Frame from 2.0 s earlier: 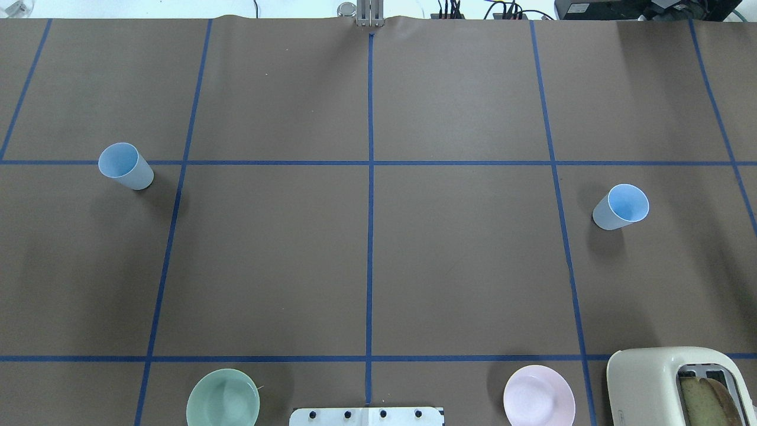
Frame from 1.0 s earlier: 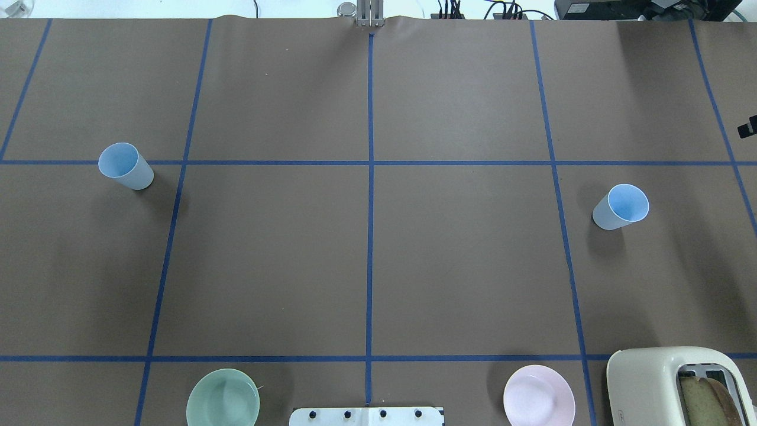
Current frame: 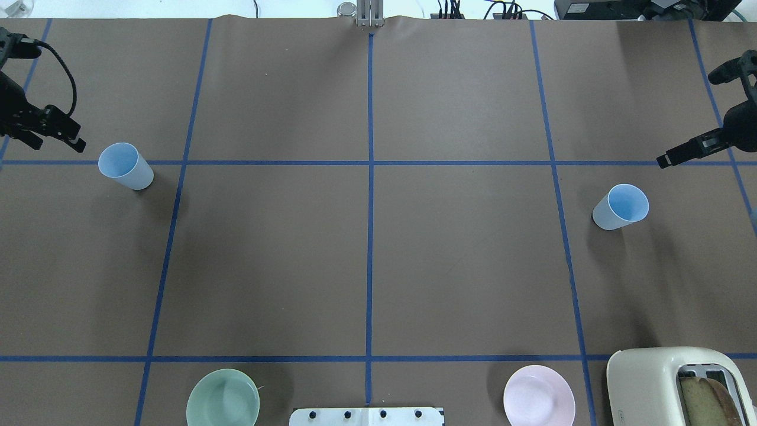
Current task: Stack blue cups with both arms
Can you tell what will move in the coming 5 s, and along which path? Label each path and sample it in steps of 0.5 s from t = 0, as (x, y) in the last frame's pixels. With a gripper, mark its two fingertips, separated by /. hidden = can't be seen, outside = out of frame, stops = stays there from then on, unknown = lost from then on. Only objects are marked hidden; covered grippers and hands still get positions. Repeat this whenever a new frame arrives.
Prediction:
light blue cup: (125, 166) (125, 166) (125, 166) (125, 166) (144, 155) (165, 143) (205, 145) (273, 168) (333, 192) (348, 203) (359, 218)
robot's left gripper: (44, 146)/(83, 149) (80, 146)/(117, 148) (97, 157)/(127, 160) (99, 163)/(124, 165) (112, 165)/(114, 165) (132, 147)/(133, 147) (194, 144)/(195, 144) (271, 174)/(272, 174) (317, 196)/(318, 196) (333, 209)/(334, 208) (341, 218)/(342, 218)
robot's right gripper: (662, 163)/(698, 150) (659, 174)/(694, 160) (654, 182)/(688, 168) (650, 186)/(684, 172) (646, 190)/(679, 175) (642, 195)/(675, 180) (639, 201)/(673, 186) (638, 208)/(671, 192) (633, 209)/(662, 194) (631, 207)/(652, 197) (633, 208)/(645, 201)

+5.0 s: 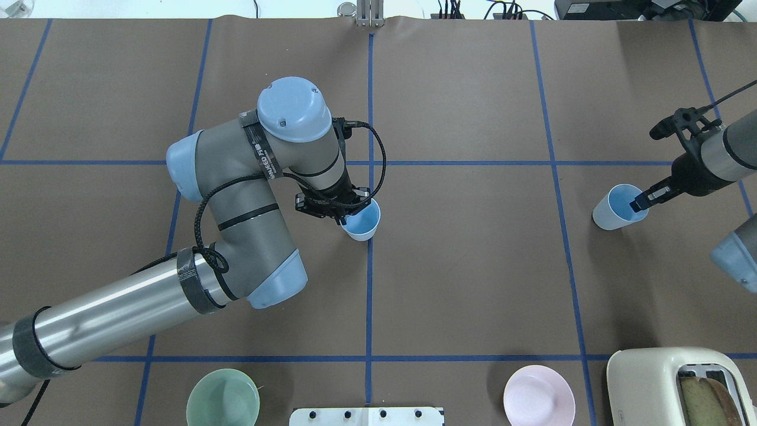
light blue cup: (620, 207) (621, 210) (620, 208) (593, 173) (560, 151) (489, 165) (425, 190) (393, 204) (371, 211) (365, 212) (364, 214)
robot's left gripper: (341, 219)/(342, 219) (345, 223)/(346, 223) (340, 224)/(354, 223) (335, 221)/(359, 219) (315, 196)/(340, 195) (256, 158)/(285, 161) (190, 132)/(223, 140) (169, 130)/(205, 141) stops
robot's right gripper: (633, 207)/(645, 202) (638, 205)/(639, 204) (636, 199)/(637, 198) (614, 168)/(615, 167) (577, 144)/(578, 144) (506, 158)/(507, 158) (441, 188)/(442, 188) (404, 205)/(406, 205) (385, 206)/(386, 205) stops

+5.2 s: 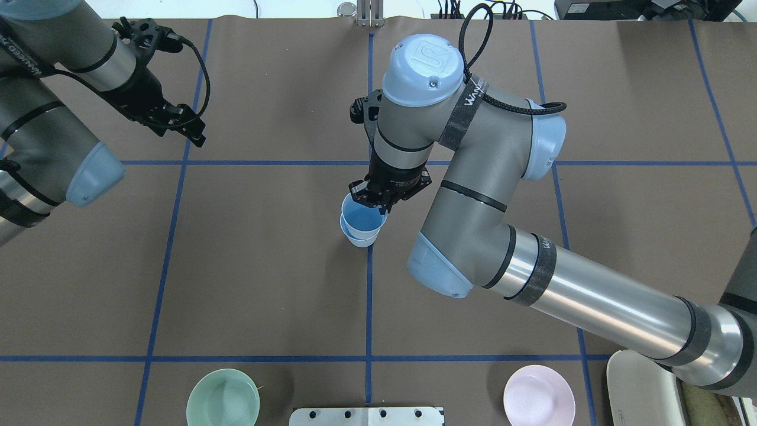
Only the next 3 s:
robot's left gripper: (166, 132)/(201, 143) (166, 132)/(201, 142) (163, 129)/(199, 139) (141, 111)/(180, 119) (69, 93)/(111, 104) outside/(4, 110) outside
robot's right gripper: (383, 211)/(384, 210) (371, 211)/(396, 204) (380, 193)/(427, 183) (484, 110)/(531, 117) (604, 73)/(649, 83) (726, 119)/outside outside

